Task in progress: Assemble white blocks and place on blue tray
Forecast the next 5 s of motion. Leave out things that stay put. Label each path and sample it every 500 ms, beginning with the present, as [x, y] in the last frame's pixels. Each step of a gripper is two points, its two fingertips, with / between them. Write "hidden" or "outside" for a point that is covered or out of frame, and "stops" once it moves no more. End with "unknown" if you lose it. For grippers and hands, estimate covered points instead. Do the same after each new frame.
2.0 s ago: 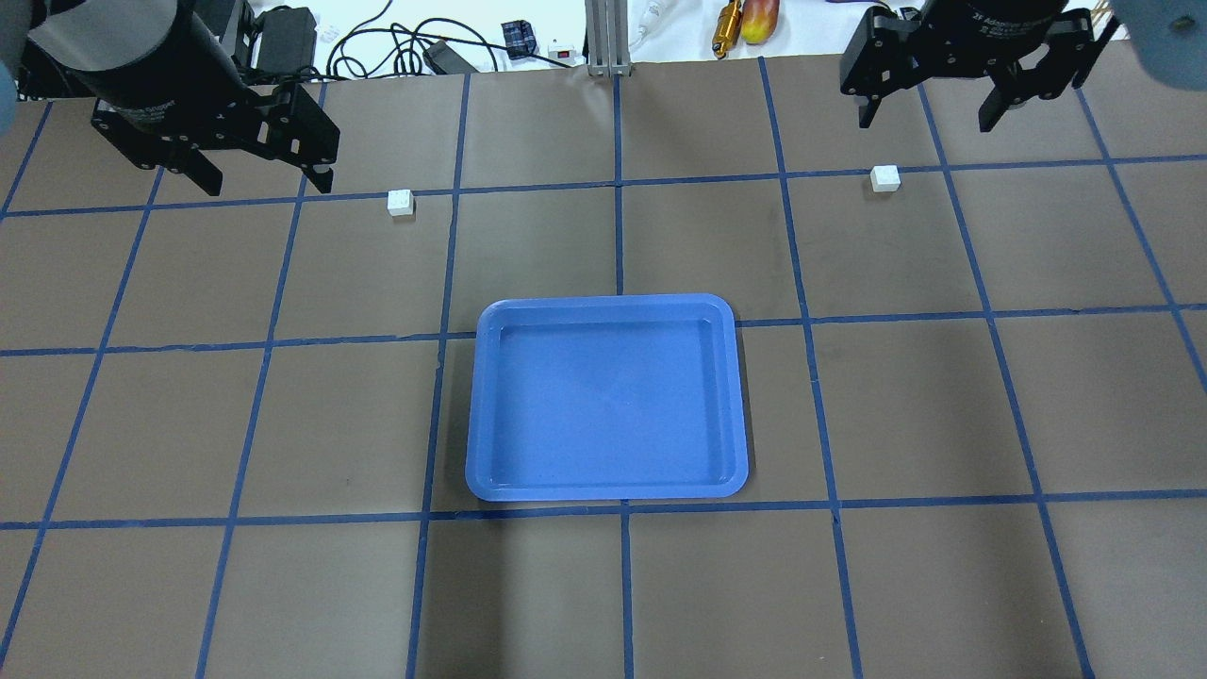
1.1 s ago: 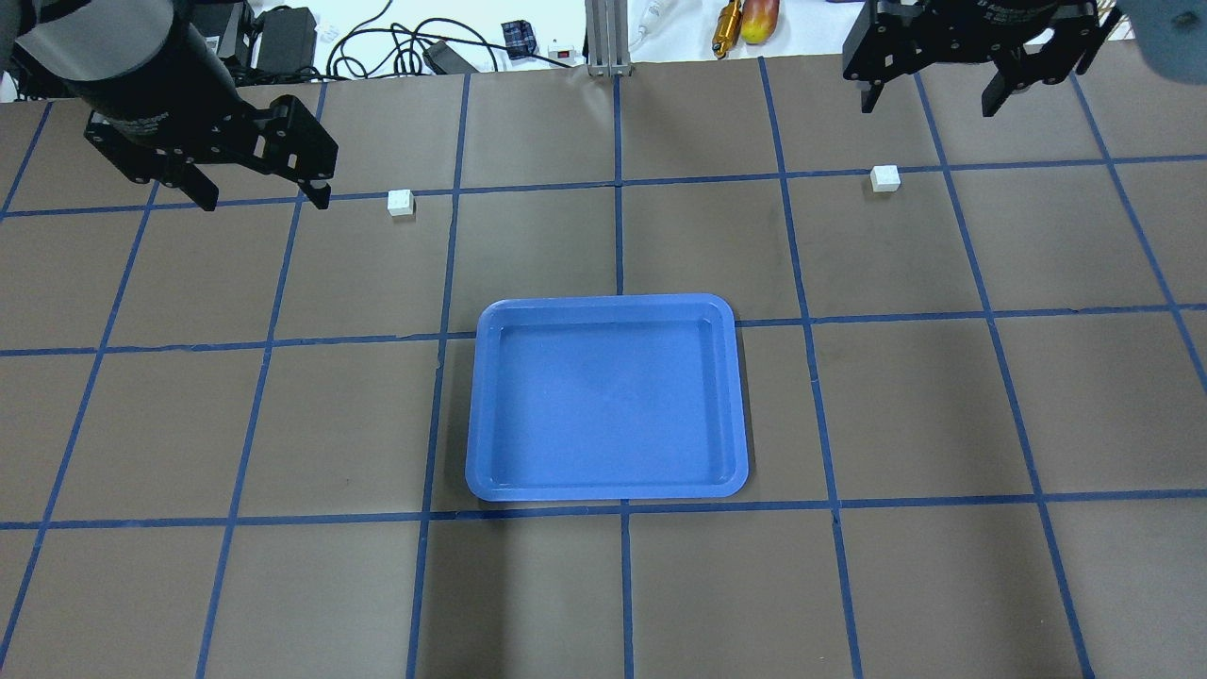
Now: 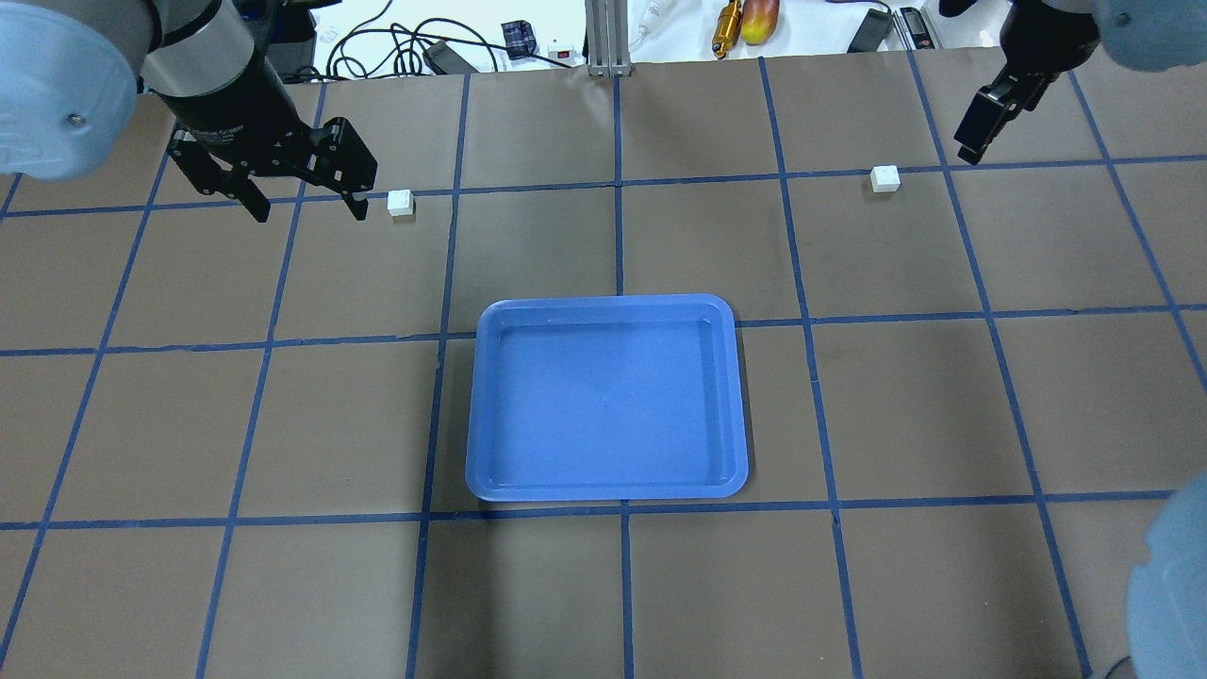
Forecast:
white block: [400, 204] [400, 204] [400, 204] [400, 204] [400, 204] [399, 203] [394, 202] [405, 203] [458, 248] [511, 323] [562, 366]
white block: [884, 179] [884, 179] [884, 179] [884, 179] [884, 179] [884, 179] [884, 179] [876, 177] [835, 179] [781, 225] [754, 279]
robot's left gripper: [271, 215]/[360, 212] [315, 203]/[392, 200] [354, 196]/[420, 194] [364, 207]/[427, 204] [358, 199]/[417, 196] [366, 206]/[420, 203] [382, 211]/[413, 210] [393, 210]/[415, 209] [450, 258]/[475, 257] [508, 335]/[534, 331] [555, 376]/[581, 370]
robot's right gripper: [970, 157]/[1022, 108] [1007, 184]/[1011, 127] [928, 180]/[920, 124] [899, 182]/[889, 129] [900, 198]/[890, 148] [898, 205]/[888, 155] [891, 202]/[884, 164] [883, 189]/[879, 169] [837, 184]/[830, 164] [787, 242]/[779, 220] [758, 296]/[751, 272]

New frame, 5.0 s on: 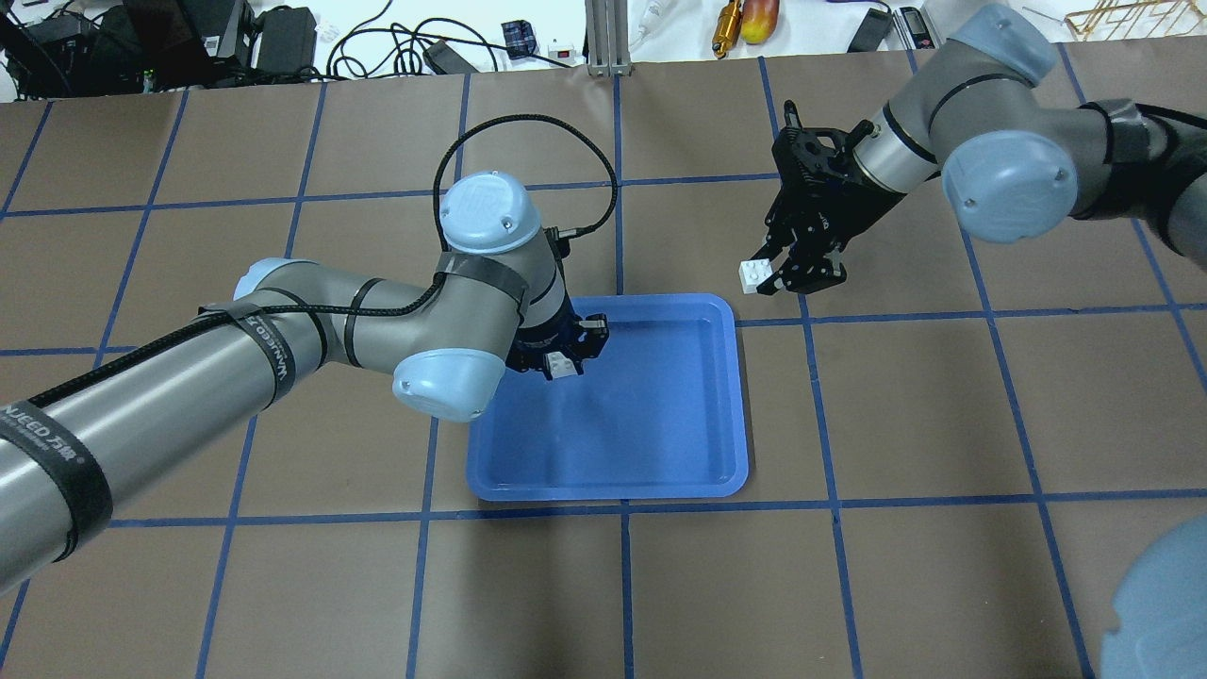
white block: [560, 364] [581, 383] [592, 394] stops
white block: [756, 275] [723, 320] [694, 353] [690, 366] [673, 376] [648, 384] [634, 388] [629, 390] stops
robot's left gripper: [553, 373]/[578, 368] [574, 394]/[600, 387] [585, 405]/[611, 398] [571, 406]/[626, 393] [532, 385]/[587, 375] [562, 393]/[566, 392] stops
robot's right gripper: [761, 292]/[754, 268] [726, 337]/[721, 312] [696, 369]/[692, 344] [693, 383]/[689, 358] [679, 392]/[676, 367] [650, 399]/[648, 374] [636, 402]/[635, 377] [631, 406]/[629, 381] [623, 409]/[621, 384] [624, 410]/[622, 382] [637, 405]/[636, 342]

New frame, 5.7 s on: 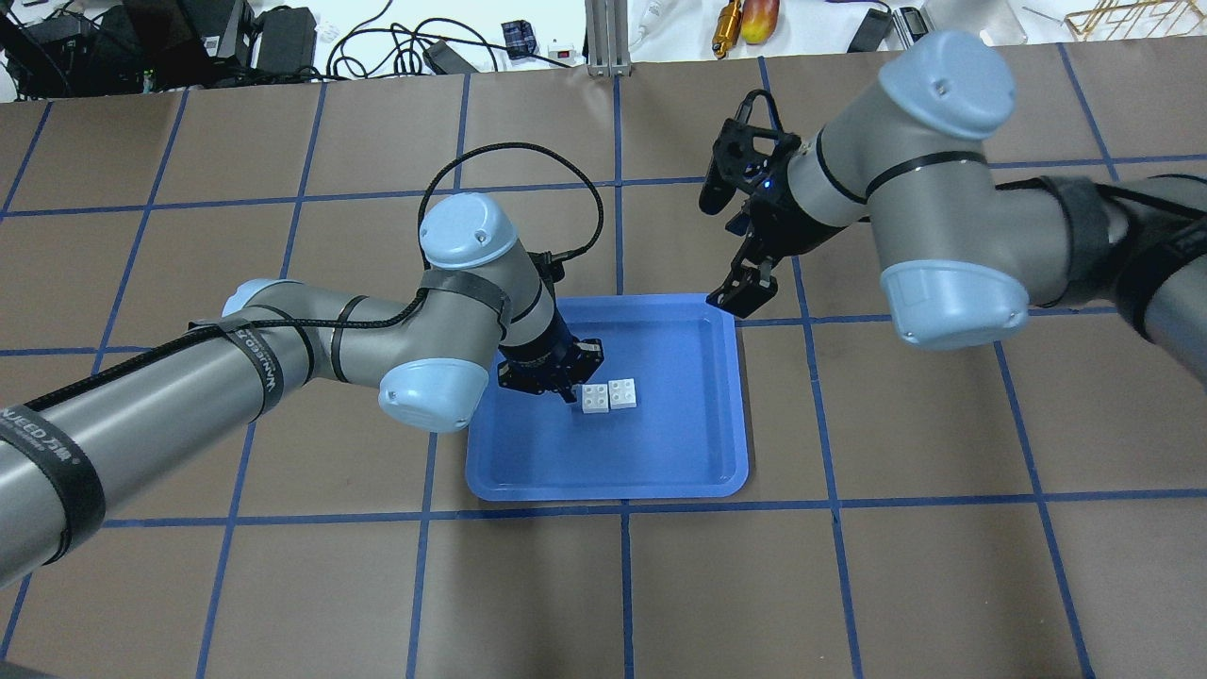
robot's left gripper: [573, 397]/[574, 397] [583, 403]/[583, 403] [587, 400]/[588, 400] [583, 379]/[583, 379] [515, 332]/[516, 332] [340, 256]/[352, 256] [264, 203]/[337, 201] [283, 174]/[375, 170] [285, 175]/[379, 171] [252, 171]/[349, 162] [253, 184]/[347, 174]
robot's right gripper: [715, 299]/[734, 232] [801, 236]/[842, 163] [830, 207]/[910, 151] [831, 169]/[930, 136] [812, 104]/[918, 95] [812, 122]/[920, 120] [814, 146]/[923, 144] stops

